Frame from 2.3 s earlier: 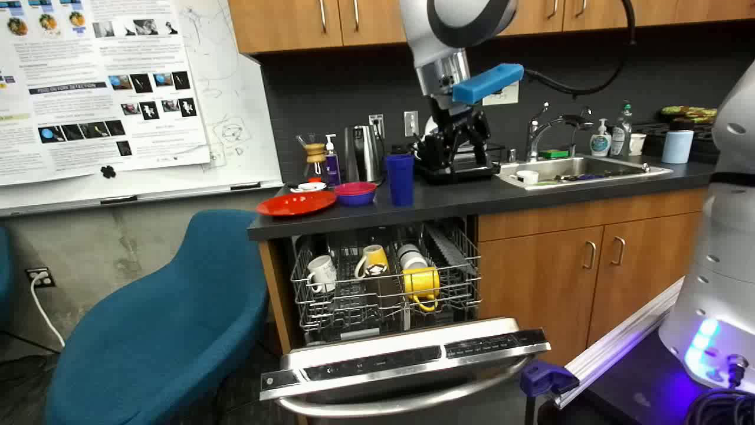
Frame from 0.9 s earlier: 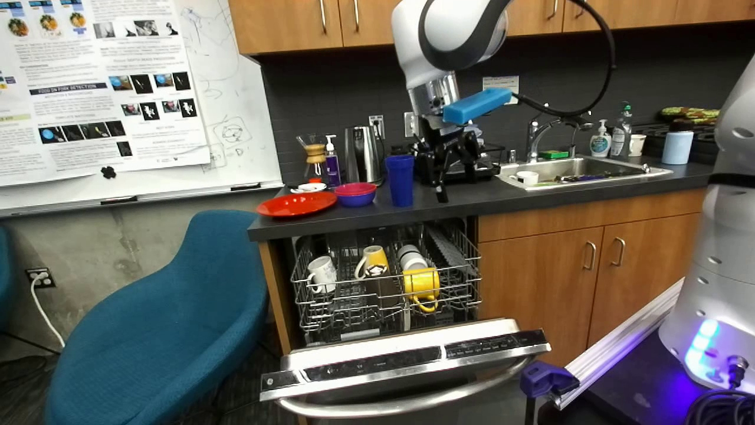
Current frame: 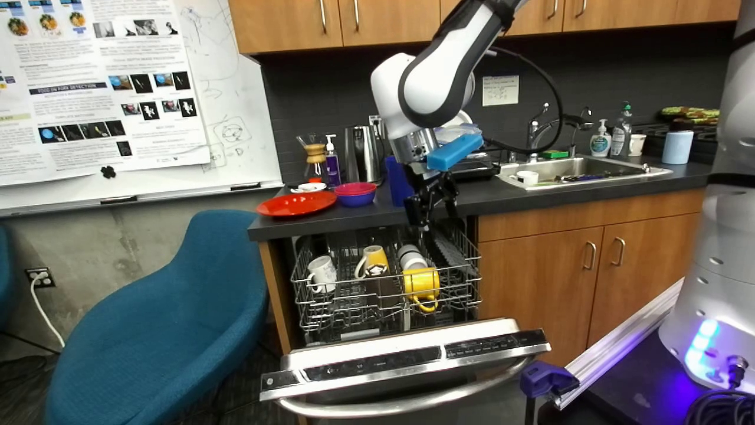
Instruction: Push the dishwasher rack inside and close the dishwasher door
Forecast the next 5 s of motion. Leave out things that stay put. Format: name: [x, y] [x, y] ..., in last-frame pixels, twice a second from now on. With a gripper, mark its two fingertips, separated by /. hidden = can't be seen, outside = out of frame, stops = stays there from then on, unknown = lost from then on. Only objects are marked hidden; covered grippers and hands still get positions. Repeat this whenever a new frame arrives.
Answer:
gripper: [453, 220]/[432, 239] [439, 233]/[427, 249] [429, 240]/[424, 254] [424, 241]/[421, 256] [428, 260]/[426, 276] [430, 269]/[429, 284] [433, 276]/[432, 291] [426, 278]/[424, 293] [419, 280]/[417, 294] [418, 276]/[413, 288] [417, 272]/[408, 282]

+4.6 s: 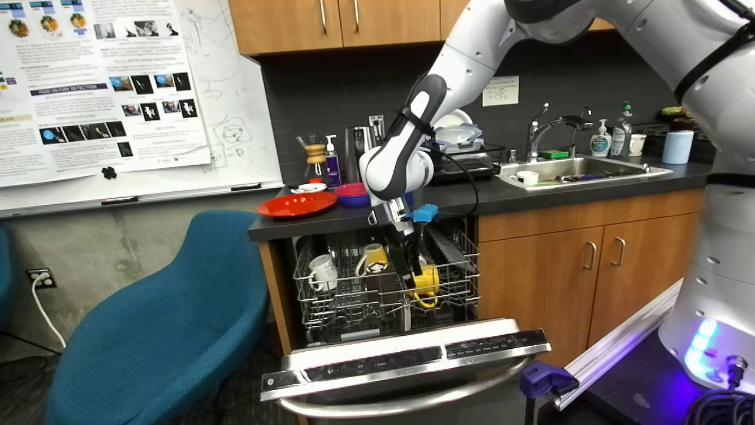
gripper: [418, 276]/[413, 288] [415, 269]/[406, 279] [406, 249]/[395, 257] [407, 250]/[396, 257] [409, 260]/[397, 268] [408, 274]/[397, 284] [408, 281]/[399, 294] [406, 283]/[398, 297] [407, 285]/[400, 300] [405, 280]/[398, 295] [401, 276]/[394, 291]

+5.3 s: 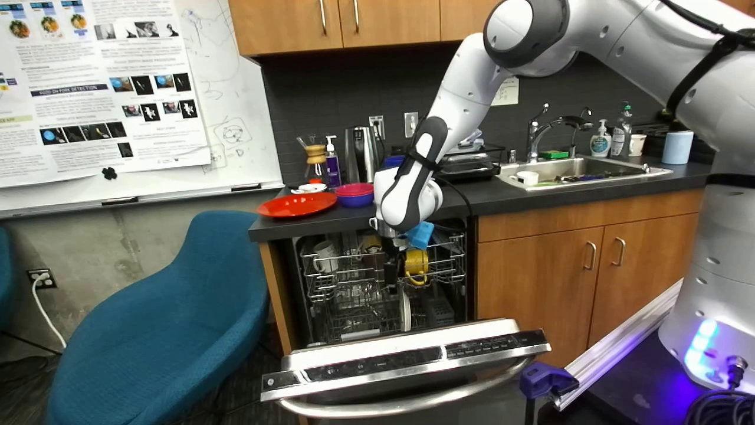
gripper: [401, 278]/[394, 293] [407, 276]/[406, 294] [408, 275]/[408, 295] [405, 272]/[404, 292] [404, 271]/[402, 291] [404, 271]/[401, 291] [404, 271]/[400, 291] [414, 272]/[407, 292] [427, 278]/[419, 299] [424, 275]/[416, 296] [433, 283]/[424, 303]

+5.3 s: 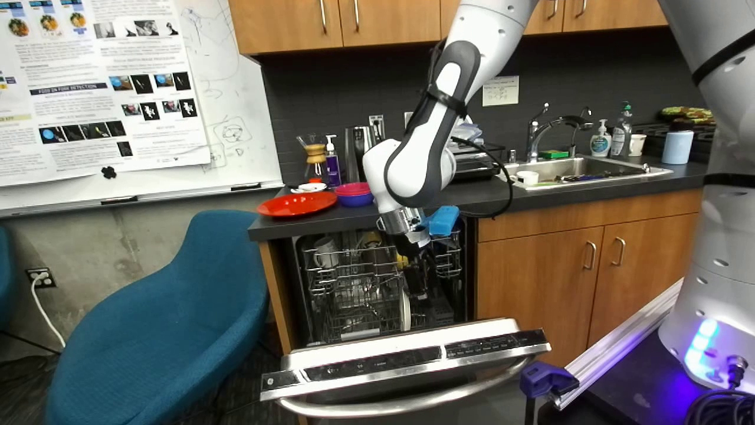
gripper: [436, 287]/[429, 307] [441, 294]/[438, 314] [436, 303]/[435, 322] [426, 312]/[424, 335] [415, 317]/[416, 343] [423, 330]/[428, 360] [420, 342]/[425, 378] [403, 332]/[408, 368] [409, 331]/[413, 368] [414, 339]/[422, 378] [413, 342]/[422, 383]

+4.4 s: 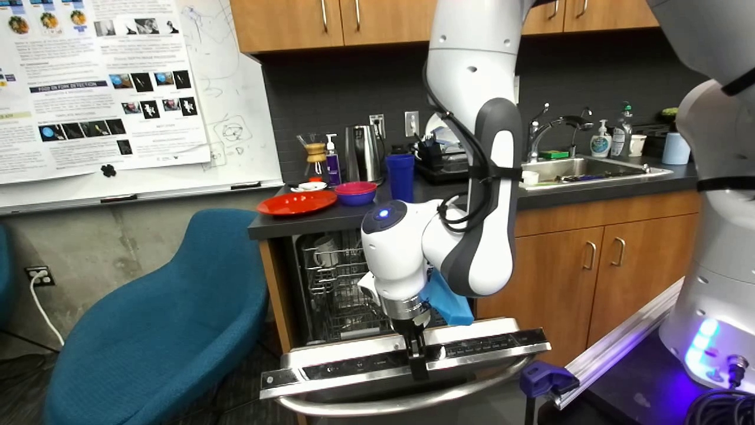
stainless steel dishwasher door: [403, 374] [403, 374] [403, 374] [403, 374] [403, 374] [403, 373] [403, 371] [401, 360] [400, 357] [399, 352] [396, 345]
gripper: [415, 339]/[422, 377] [413, 342]/[422, 382] [408, 339]/[417, 379] [401, 334]/[410, 374] [403, 337]/[410, 376] [402, 337]/[407, 377] [396, 331]/[400, 370] [390, 319]/[393, 358] [390, 313]/[391, 351] [388, 306]/[388, 343] [388, 288]/[385, 323]

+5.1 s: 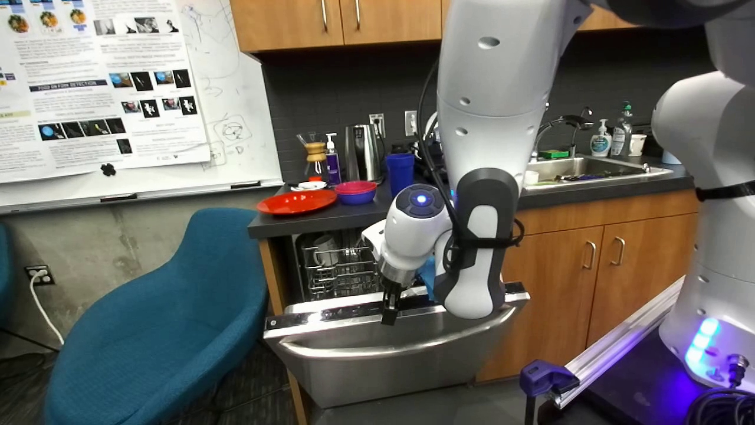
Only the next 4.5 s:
stainless steel dishwasher door: [395, 344] [391, 335] [388, 328] [385, 323] [385, 322] [383, 317] stops
gripper: [388, 286]/[384, 320] [389, 266]/[381, 297] [393, 252]/[383, 281] [394, 239]/[383, 265] [395, 238]/[383, 264] [382, 210]/[367, 235] [389, 207]/[374, 234] [420, 228]/[411, 255] [447, 232]/[444, 258] [456, 222]/[454, 243]

